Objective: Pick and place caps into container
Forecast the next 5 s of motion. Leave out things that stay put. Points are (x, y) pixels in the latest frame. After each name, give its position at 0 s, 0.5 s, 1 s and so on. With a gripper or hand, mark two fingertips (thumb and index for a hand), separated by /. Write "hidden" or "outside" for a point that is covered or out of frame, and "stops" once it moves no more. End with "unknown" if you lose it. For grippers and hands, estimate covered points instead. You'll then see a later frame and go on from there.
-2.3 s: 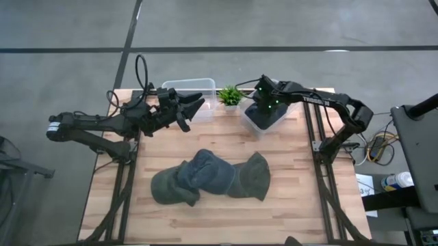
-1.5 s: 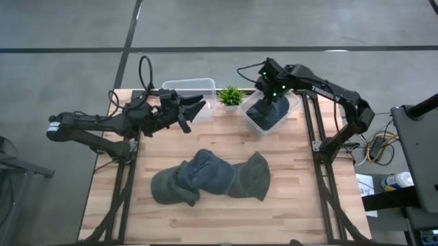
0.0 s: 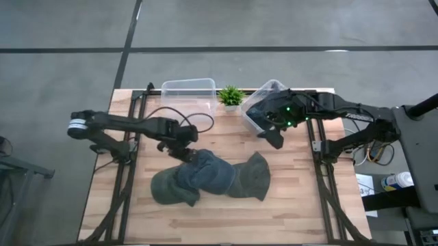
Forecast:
blue cap: (207, 172) (207, 172) (207, 172) (207, 172) (207, 172) (207, 172) (209, 171) (211, 165) (212, 161) (208, 159) (208, 162)
robot's left gripper: (184, 160)/(189, 162) (181, 168)/(190, 170) (185, 168)/(196, 171) (187, 167)/(197, 169) (187, 169)/(197, 170) (186, 170)/(193, 171) (194, 171)/(194, 171) (203, 157)/(203, 157) (207, 150)/(207, 150) stops
robot's right gripper: (257, 136)/(260, 125) (250, 146)/(252, 134) (249, 146)/(251, 135) (248, 145)/(250, 134) (247, 142)/(249, 132) (247, 140)/(249, 130) (247, 140)/(250, 130) (251, 139)/(253, 129) (244, 137)/(244, 122) (228, 146)/(224, 130) (218, 149)/(211, 134)

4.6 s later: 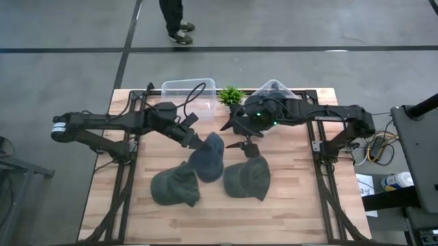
blue cap: (207, 159) (208, 163) (208, 165) (213, 162) (224, 154) (244, 126) (263, 98) (270, 91) (268, 99) (267, 103) (267, 104)
passerby's hand: outside outside outside outside outside outside outside outside (255, 28)/(250, 31) (256, 31)/(253, 34) (258, 36)/(258, 39)
robot's left gripper: (210, 148)/(210, 148) (209, 150)/(209, 150) (209, 151)/(209, 151) (209, 151)/(209, 151) (212, 141)/(213, 142) (213, 138)/(213, 140) (213, 127)/(214, 130) stops
robot's right gripper: (226, 146)/(221, 131) (216, 150)/(209, 135) (218, 159)/(212, 149) (218, 153)/(218, 153) (235, 150)/(235, 150) (262, 103)/(262, 103) (279, 78)/(279, 78) (276, 84)/(276, 84) (274, 92)/(274, 92) (273, 102)/(273, 102) (277, 105)/(277, 105)

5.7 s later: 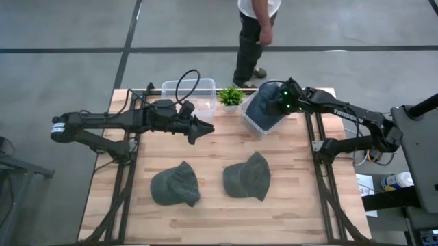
passerby's hand: (260, 42)/(264, 46) (263, 40)/(268, 44) (263, 40)/(267, 43) (275, 29)/(276, 35) (289, 18)/(286, 26) outside outside outside outside outside outside
robot's left gripper: (213, 126)/(214, 129) (213, 126)/(214, 129) (213, 126)/(214, 129) (212, 126)/(214, 129) (210, 129)/(212, 131) (206, 133)/(209, 134) (201, 148)/(201, 148) (200, 161)/(200, 161) (200, 160)/(200, 160) stops
robot's right gripper: (273, 109)/(273, 109) (272, 113)/(272, 113) (271, 111)/(271, 110) (267, 112)/(275, 108) (273, 102)/(284, 95) (277, 89)/(284, 83) (268, 109)/(268, 109) (264, 132)/(264, 132) (280, 158)/(281, 157) (274, 169)/(282, 165) (267, 174)/(273, 171)

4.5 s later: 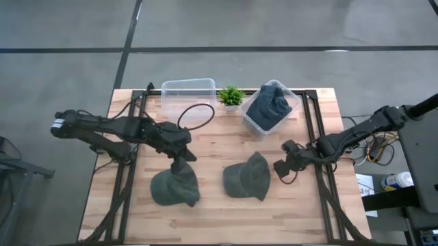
dark green cap: (248, 178) (248, 178) (245, 181) (242, 185) (241, 186) (259, 185) (251, 180) (246, 180) (245, 180) (244, 180) (242, 177)
robot's left gripper: (196, 160)/(196, 160) (198, 158)/(198, 158) (206, 154)/(206, 154) (206, 153)/(206, 153) (206, 153)/(206, 153) (206, 151)/(206, 151) (206, 150)/(206, 151) (206, 146)/(207, 153) (208, 142)/(208, 149) (208, 138)/(209, 145) (214, 134)/(215, 141)
robot's right gripper: (274, 169)/(282, 165) (267, 174)/(273, 171) (264, 175)/(268, 173) (257, 181)/(259, 178) (252, 189)/(252, 189) (257, 187)/(257, 187) (254, 184)/(254, 184) (248, 186)/(248, 186) (247, 186)/(247, 186) (247, 186)/(247, 186) (246, 183)/(246, 183)

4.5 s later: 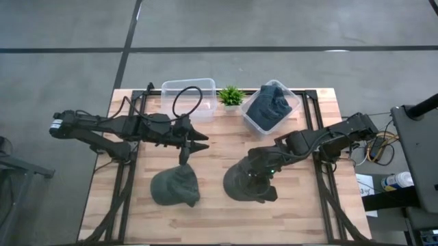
robot's left gripper: (208, 138)/(209, 145) (214, 134)/(215, 141) (224, 151)/(221, 159) (231, 147)/(228, 156) (233, 142)/(232, 149) (234, 148)/(232, 155) (233, 150)/(230, 157) (237, 145)/(233, 154) (239, 155)/(233, 165) (239, 162)/(231, 172) (240, 161)/(233, 171)
robot's right gripper: (247, 186)/(247, 186) (246, 183)/(246, 183) (245, 181)/(245, 181) (246, 181)/(246, 181) (246, 181)/(246, 181) (245, 180)/(245, 180) (247, 182)/(247, 182) (247, 182)/(247, 182) (247, 183)/(247, 183) (246, 179)/(245, 179) (244, 178)/(244, 178)

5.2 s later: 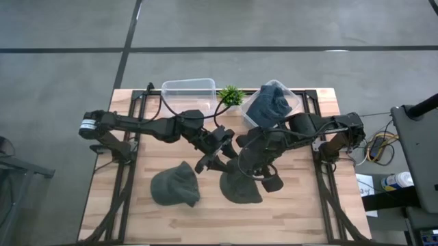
dark green cap: (240, 181) (237, 165) (233, 148) (222, 124) (190, 81) (186, 81) (188, 82) (191, 82) (191, 86) (191, 90) (190, 92)
robot's left gripper: (240, 163)/(233, 172) (237, 166)/(237, 167) (234, 161)/(234, 161) (218, 109)/(218, 109) (179, 70)/(179, 70) (176, 72)/(176, 72) (171, 79)/(171, 79) (183, 76)/(183, 76) (186, 80)/(186, 80) (184, 87)/(184, 87) (184, 87)/(184, 87)
robot's right gripper: (242, 177)/(242, 177) (241, 176)/(241, 176) (250, 179)/(246, 172) (256, 162)/(255, 150) (247, 142)/(249, 133) (239, 143)/(241, 136) (236, 143)/(239, 137) stops

